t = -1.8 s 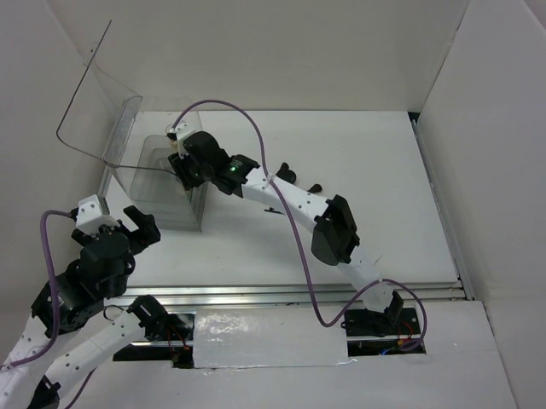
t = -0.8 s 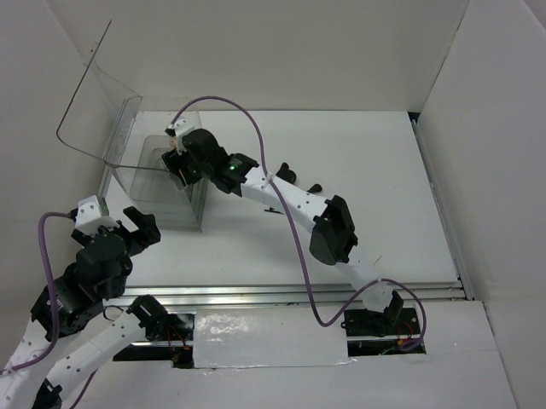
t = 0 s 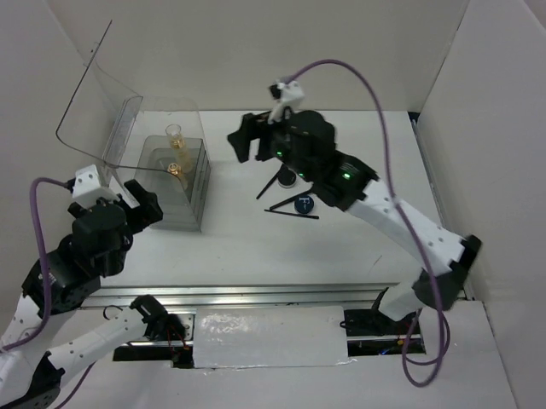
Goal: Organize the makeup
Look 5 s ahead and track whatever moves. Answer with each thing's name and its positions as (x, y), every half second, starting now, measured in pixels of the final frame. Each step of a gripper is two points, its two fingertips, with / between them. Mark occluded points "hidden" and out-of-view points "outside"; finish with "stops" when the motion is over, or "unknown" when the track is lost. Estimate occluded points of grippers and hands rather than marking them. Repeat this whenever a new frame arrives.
clear organizer lid: (99, 102) (99, 102) (99, 102) (99, 102) (107, 101) (127, 106) (149, 127) (159, 143) stops
robot's left gripper: (120, 206)/(155, 192) (71, 152)/(111, 131) (36, 77)/(94, 62) (55, 91)/(102, 79) (73, 96)/(118, 88) (95, 103)/(138, 99) (132, 115)/(167, 121) (126, 188)/(160, 182) (108, 220)/(141, 206) (114, 221)/(146, 207) (116, 220)/(148, 207)
robot's right gripper: (228, 136)/(257, 127) (266, 188)/(294, 178) (267, 206)/(291, 193) (275, 214)/(299, 199) (276, 220)/(299, 204) (275, 219)/(298, 204) (267, 219)/(290, 206) (239, 195)/(255, 196) (211, 180)/(217, 184) (204, 174)/(209, 179) (202, 177)/(205, 181)

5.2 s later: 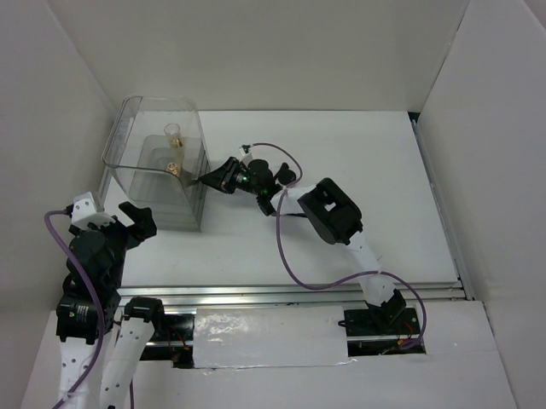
clear organizer drawer: (177, 181) (177, 181) (181, 181) (193, 181) (200, 182) stops
round navy compact: hidden hidden hidden (304, 204) (304, 204) (304, 204) (304, 204) (303, 203) (302, 197) (256, 187) (209, 194)
robot's right gripper: (201, 178)/(203, 180) (200, 178)/(201, 180) (206, 179)/(206, 179) (220, 177)/(220, 177) (224, 175)/(230, 182) (259, 152)/(279, 159) (295, 192)/(321, 195) (293, 206)/(315, 207) (297, 200)/(317, 201) (230, 189)/(251, 185) (197, 191)/(216, 187)

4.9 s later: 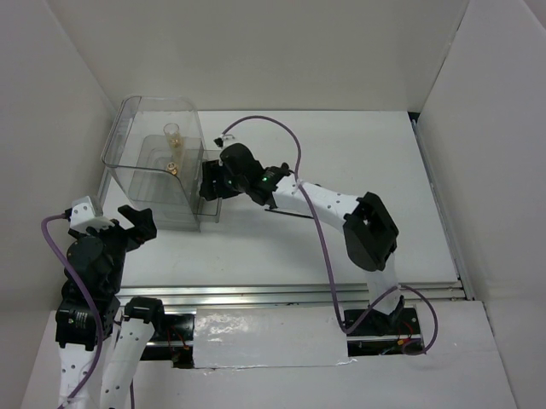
small black-lidded jar: (288, 178) (288, 178) (288, 178) (288, 178) (288, 178) (288, 178) (291, 177) (244, 167) (223, 167) (218, 163) (210, 171)
robot's right gripper: (202, 191)/(221, 187) (195, 192)/(217, 187) (203, 178)/(230, 175) (274, 151)/(300, 156) (277, 172)/(301, 175) (279, 177)/(298, 179) (284, 180)/(302, 182) (239, 162)/(257, 164) (213, 163)/(229, 166) (210, 162)/(226, 164) (207, 160)/(223, 163)

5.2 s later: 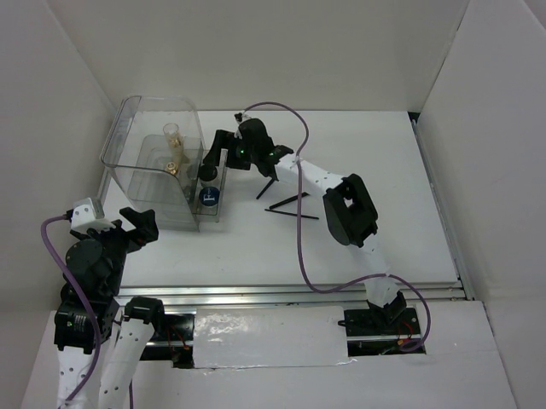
clear organizer drawer: (200, 182) (200, 182) (194, 182) (186, 181) (180, 180) (175, 180) stops
clear organizer drawer: (179, 190) (179, 190) (179, 190) (179, 190) (179, 190) (177, 189) (177, 189) (177, 189) (177, 189) (180, 189) (192, 189)
round navy compact: (210, 197) (210, 197) (204, 196) (197, 195) (191, 196) (185, 195) stops
small black-lidded jar: (207, 175) (206, 174) (202, 173) (195, 173) (189, 174) (183, 173) stops
robot's right gripper: (204, 161)/(226, 164) (228, 170)/(241, 172) (227, 184)/(230, 185) (212, 179)/(215, 180) (205, 184)/(209, 185) (200, 181)/(204, 183) (200, 185)/(206, 188) (200, 186)/(204, 188) (200, 188)/(203, 190) (203, 188)/(203, 188) (220, 184)/(220, 184)

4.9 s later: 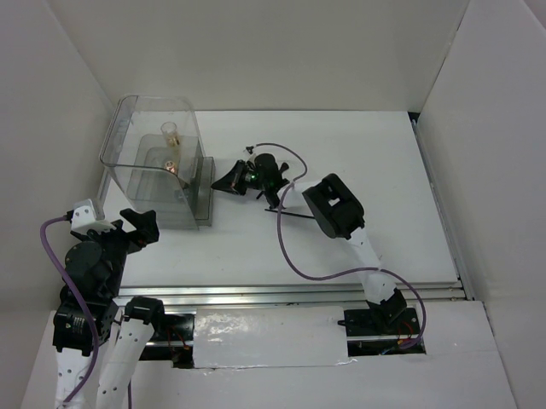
clear organizer drawer: (188, 189) (203, 190) stops
large black makeup brush: (296, 197) (296, 197) (296, 197) (297, 199) (300, 204) (283, 200) (237, 186) (218, 189) stops
thin black makeup pencil: (292, 214) (292, 214) (292, 214) (292, 216) (293, 221) (293, 222) (293, 222) (293, 222) (293, 222) (293, 222) (297, 225)
robot's right gripper: (215, 185)/(215, 185) (229, 184)/(230, 185) (245, 164)/(262, 176) (287, 177)/(307, 194) (296, 199)/(307, 209) (301, 204)/(304, 206) (245, 182)/(249, 183) (208, 168)/(215, 170) (229, 177)/(255, 187) (279, 201)/(297, 213) (295, 221)/(304, 227)

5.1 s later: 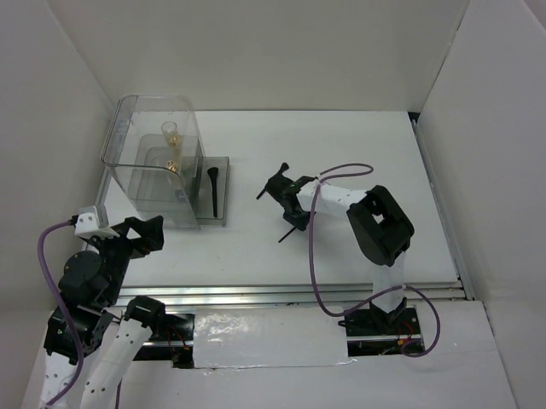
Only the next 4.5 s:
thin black makeup pencil: (298, 225) (249, 196) (202, 168) (208, 179) (199, 189) stops
short black makeup brush: (273, 181) (273, 181) (273, 181) (273, 181) (273, 181) (272, 181) (269, 181) (272, 184) (248, 182) (217, 178)
robot's right gripper: (297, 221)/(304, 226) (290, 222)/(290, 222) (202, 166)/(202, 166) (205, 172)/(213, 175) (230, 165)/(247, 173) (268, 175)/(281, 181) (272, 179)/(273, 179) (272, 183)/(278, 184) (264, 194)/(265, 194) (214, 173)/(215, 173)

